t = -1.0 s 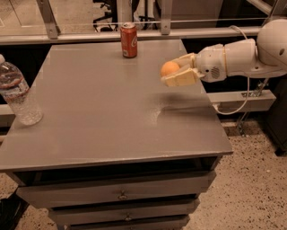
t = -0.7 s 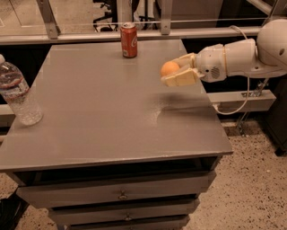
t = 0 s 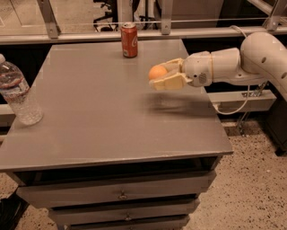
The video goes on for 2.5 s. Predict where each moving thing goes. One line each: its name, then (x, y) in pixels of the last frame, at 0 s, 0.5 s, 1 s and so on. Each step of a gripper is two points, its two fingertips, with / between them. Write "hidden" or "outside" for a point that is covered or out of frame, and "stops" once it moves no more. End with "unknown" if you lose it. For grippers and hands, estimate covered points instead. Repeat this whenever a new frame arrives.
orange: (158, 75) (129, 87) (110, 103) (98, 117) (98, 122) (100, 124)
robot gripper: (150, 84)/(153, 69) (122, 98)/(124, 81) (104, 115)/(103, 97) (94, 130)/(91, 111) (100, 142)/(92, 106) (108, 150)/(95, 99)

